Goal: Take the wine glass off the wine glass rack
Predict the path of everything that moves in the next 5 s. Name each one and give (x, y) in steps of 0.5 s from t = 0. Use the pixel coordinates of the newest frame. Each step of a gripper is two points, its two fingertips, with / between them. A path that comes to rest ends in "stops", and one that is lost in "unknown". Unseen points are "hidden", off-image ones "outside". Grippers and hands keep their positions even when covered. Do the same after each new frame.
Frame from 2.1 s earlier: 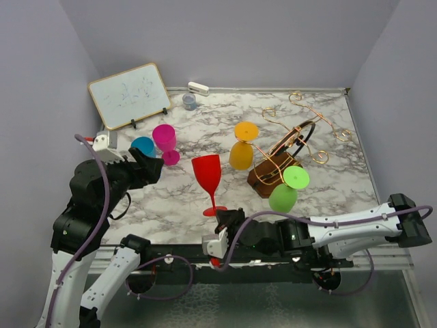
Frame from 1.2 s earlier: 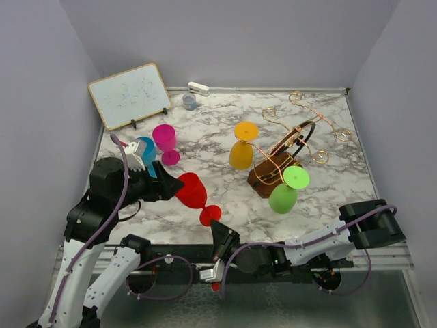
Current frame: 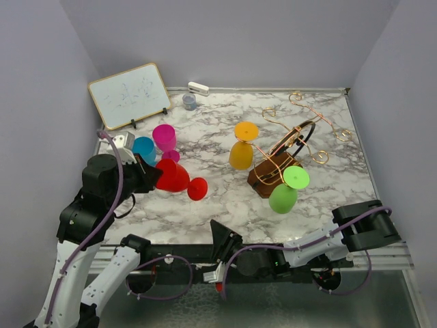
red wine glass: (177, 178) (158, 131) (143, 105) (138, 122) (141, 130) (141, 134) stops
robot's left gripper: (161, 170)/(162, 170) (139, 125)/(140, 125) (121, 97)/(121, 97) (121, 120)/(121, 119) (125, 127)/(127, 126) (124, 131)/(132, 127) (113, 124)/(123, 118) (117, 149)/(128, 145) (133, 160)/(143, 157) (139, 161)/(149, 159) (141, 161)/(151, 160)
robot's right gripper: (215, 224)/(210, 222) (215, 225)/(210, 222) (213, 227)/(208, 223) (213, 226)/(208, 222) (214, 225)/(209, 221) (214, 225)/(209, 220) (208, 224)/(204, 219) (195, 143)/(201, 132) (251, 74)/(264, 67) (244, 118)/(253, 116) (251, 124)/(261, 124)

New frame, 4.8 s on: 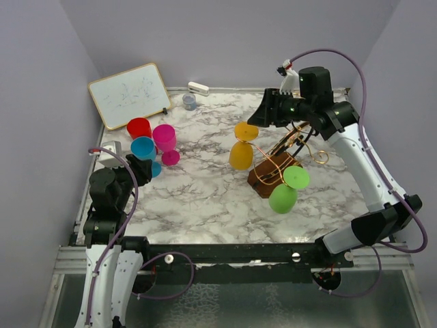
orange wine glass: (242, 149) (242, 149) (242, 149) (242, 142) (246, 137) (245, 136) (244, 137) (255, 133) (236, 121) (212, 125) (215, 168)
robot's left gripper: (140, 161)/(150, 159) (142, 161)/(152, 160) (143, 162)/(152, 160) (143, 162)/(153, 160) (144, 162)/(153, 160) (144, 162)/(154, 161) (144, 162)/(154, 161) (144, 162)/(154, 161) (144, 162)/(154, 161) (144, 163)/(154, 161) (151, 138)/(164, 136)
robot's right gripper: (249, 122)/(259, 121) (251, 127)/(261, 127) (249, 131)/(258, 132) (249, 130)/(252, 130) (250, 128)/(251, 128) (247, 125)/(248, 125) (246, 129)/(246, 129) (259, 125)/(260, 125) (246, 109)/(246, 109) (208, 149)/(208, 148) (223, 212)/(223, 212)

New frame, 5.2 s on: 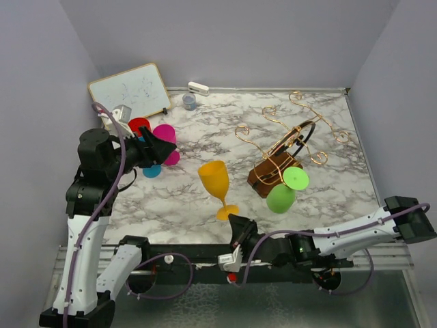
orange wine glass: (216, 185) (208, 186) (200, 192) (192, 191) (174, 170) (168, 166) stops
robot's left gripper: (162, 146)/(174, 144) (175, 168)/(186, 167) (178, 177)/(188, 177) (181, 182)/(181, 182) (156, 162)/(156, 162) (151, 161)/(151, 160) (152, 159)/(154, 159) (150, 155)/(155, 155) (125, 163)/(129, 162) (119, 171)/(122, 169) (124, 170)/(128, 169)
robot's right gripper: (228, 215)/(228, 215) (220, 216)/(220, 216) (216, 218)/(216, 218) (214, 218)/(214, 218) (221, 224)/(217, 220) (222, 224)/(217, 220) (222, 224)/(217, 220) (219, 224)/(215, 220) (190, 193)/(189, 186) (257, 87)/(271, 80) (242, 94)/(258, 85)

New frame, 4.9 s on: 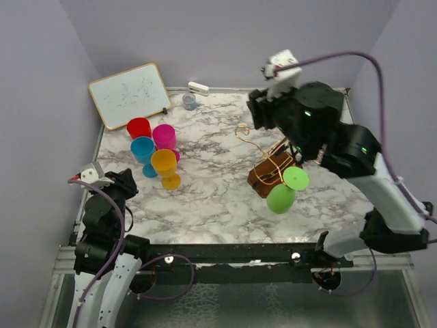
green wine glass: (285, 192) (285, 192) (285, 192) (285, 192) (285, 192) (286, 192) (289, 190) (292, 189) (290, 191) (287, 188) (299, 176)
robot's left gripper: (124, 170)/(128, 169) (127, 170)/(131, 169) (129, 171)/(133, 169) (130, 171)/(134, 169) stops
robot's right gripper: (251, 100)/(269, 91) (316, 84)/(326, 86) (308, 137)/(316, 143) (310, 170)/(320, 181) (306, 180)/(310, 188) (303, 176)/(305, 180) (303, 176)/(303, 178) (305, 177)/(305, 177) (302, 179)/(302, 179) (299, 175)/(299, 175) (310, 164)/(310, 165)

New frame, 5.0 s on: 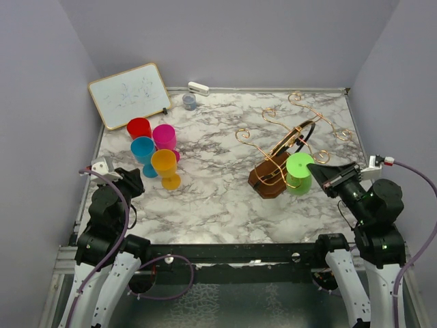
green wine glass: (299, 176) (324, 177) (310, 134) (246, 118) (216, 155) (211, 192) (199, 201) (195, 200) (178, 171) (139, 124) (104, 98)
robot's left gripper: (133, 170)/(137, 169) (134, 170)/(138, 169) (134, 170)/(138, 169) (135, 170)/(139, 169) (129, 167)/(143, 162) (160, 167)/(173, 166) (176, 182)/(187, 183) (182, 187)/(182, 187) (159, 163)/(159, 163) (134, 113)/(134, 113) (80, 99)/(80, 98)
robot's right gripper: (309, 164)/(310, 165) (336, 172)/(336, 172) (313, 126)/(314, 126) (256, 94)/(256, 94) (211, 196)/(211, 196) (223, 220)/(222, 220) (214, 225)/(213, 224) (211, 225)/(211, 225) (213, 226)/(206, 221) stops

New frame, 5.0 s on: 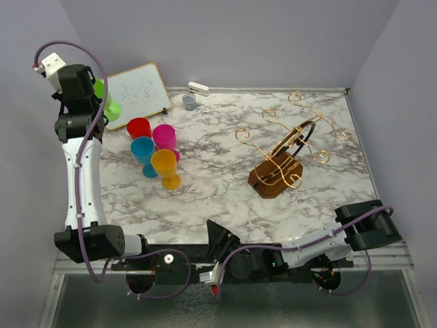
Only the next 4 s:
green wine glass: (103, 98) (115, 148) (122, 156) stops
robot's left gripper: (80, 99)/(80, 99) (95, 149)/(95, 148) (102, 156)/(102, 155) (103, 155)/(108, 151) (97, 138)/(106, 131) (112, 144)/(124, 138) (129, 145)/(142, 143) (137, 153)/(149, 152) (140, 162)/(151, 161)
robot's right gripper: (215, 228)/(207, 222) (214, 227)/(207, 217) (217, 225)/(211, 213) (218, 223)/(213, 211) (218, 224)/(214, 211) (196, 156)/(206, 135) (278, 89)/(304, 83) (298, 158)/(311, 155) (289, 173)/(312, 164)

